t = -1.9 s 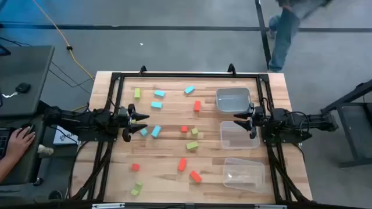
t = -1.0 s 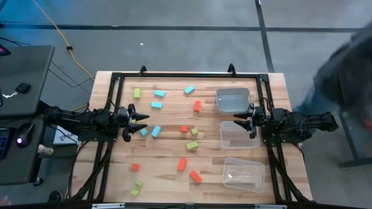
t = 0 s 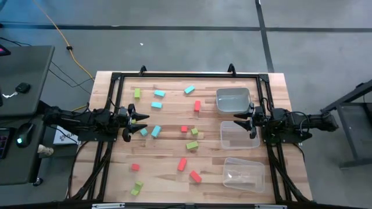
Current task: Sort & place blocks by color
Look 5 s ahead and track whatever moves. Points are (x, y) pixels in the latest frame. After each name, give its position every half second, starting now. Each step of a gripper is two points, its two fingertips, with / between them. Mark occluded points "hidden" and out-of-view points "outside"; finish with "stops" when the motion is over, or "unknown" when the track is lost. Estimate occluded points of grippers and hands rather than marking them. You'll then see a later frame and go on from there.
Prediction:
robot's right gripper: (233, 121)/(233, 116) (233, 121)/(233, 116) (233, 121)/(233, 116) (233, 116)/(234, 111) (233, 116)/(234, 111) (235, 109)/(236, 106) (244, 98)/(244, 96) (257, 89)/(256, 85) (236, 89)/(238, 83) (211, 102)/(214, 96) (199, 124)/(201, 117)

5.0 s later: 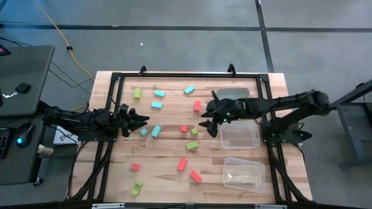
robot's right gripper: (199, 124)/(201, 117) (193, 132)/(193, 124) (193, 137)/(193, 129) (193, 138)/(194, 130) (193, 135)/(193, 128) (193, 133)/(194, 125) (194, 133)/(194, 125) (193, 134)/(194, 127) (193, 133)/(194, 128) (190, 132)/(192, 129) (184, 116)/(186, 112)

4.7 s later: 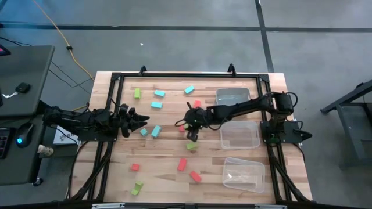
robot's right gripper: (186, 129)/(187, 125) (185, 109)/(187, 105) (196, 96)/(198, 91) (215, 87)/(217, 83) (236, 88)/(240, 85) (231, 93)/(235, 92) (226, 100)/(230, 99) (226, 102)/(230, 102) stops

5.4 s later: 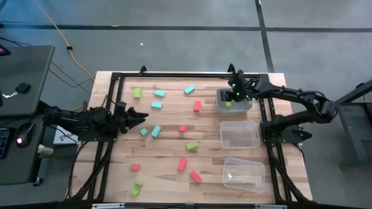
robot's left gripper: (147, 116)/(145, 120) (141, 101)/(140, 108) (145, 90)/(147, 100) (154, 95)/(155, 104) (158, 101)/(158, 109) (158, 104)/(157, 111) (154, 102)/(153, 109) (155, 102)/(153, 109) (154, 101)/(153, 107) (154, 102)/(153, 108) (154, 106)/(154, 106)
robot's right gripper: (225, 98)/(231, 98) (222, 83)/(226, 83) (220, 76)/(223, 77) stops

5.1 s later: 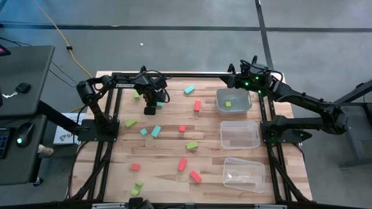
light blue rectangular block: (158, 104) (157, 105) (160, 105) (167, 111) (172, 113) (172, 114) (172, 112) (173, 111) (173, 111) (173, 112) (177, 115)
robot's left gripper: (154, 106)/(154, 106) (153, 107)/(153, 107) (159, 107)/(159, 107) (166, 113)/(166, 113) (170, 116)/(170, 116) (169, 116)/(169, 116) (169, 114)/(169, 114) (172, 113)/(172, 113) (172, 113)/(172, 113) (172, 113)/(172, 113) (172, 112)/(172, 117)
robot's right gripper: (219, 77)/(223, 77) (218, 76)/(221, 76) (213, 87)/(215, 88) (209, 93)/(210, 93) (196, 103)/(197, 104) (180, 109)/(184, 108) (174, 114)/(179, 114) (175, 110)/(179, 110) (176, 109)/(178, 109) (176, 110)/(177, 110) (178, 112)/(179, 112)

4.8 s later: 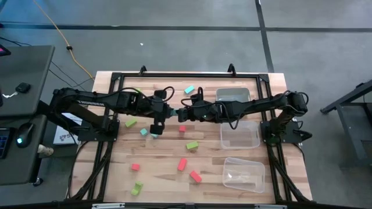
light blue rectangular block: (174, 113) (182, 120) hidden hidden hidden hidden hidden (231, 135) hidden hidden hidden
robot's right gripper: (177, 110)/(178, 110) (183, 118)/(184, 118) (202, 119)/(203, 119) (227, 119)/(228, 118) (237, 124)/(238, 123) (238, 134)/(239, 133) (240, 129)/(241, 128) (230, 133)/(231, 133) (230, 135)/(231, 135) (229, 138)/(231, 138) (229, 139)/(232, 138)

